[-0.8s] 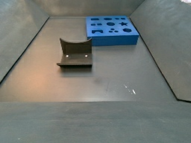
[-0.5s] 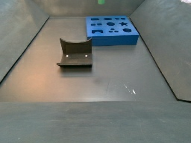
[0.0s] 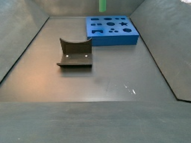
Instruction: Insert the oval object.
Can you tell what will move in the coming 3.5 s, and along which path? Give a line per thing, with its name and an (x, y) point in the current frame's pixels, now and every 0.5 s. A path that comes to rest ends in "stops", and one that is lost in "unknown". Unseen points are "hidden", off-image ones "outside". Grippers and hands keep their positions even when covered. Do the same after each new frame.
green oval peg: (102, 5) (104, 7) (104, 6) (106, 7) (109, 9) (108, 9) (107, 10) (107, 11)

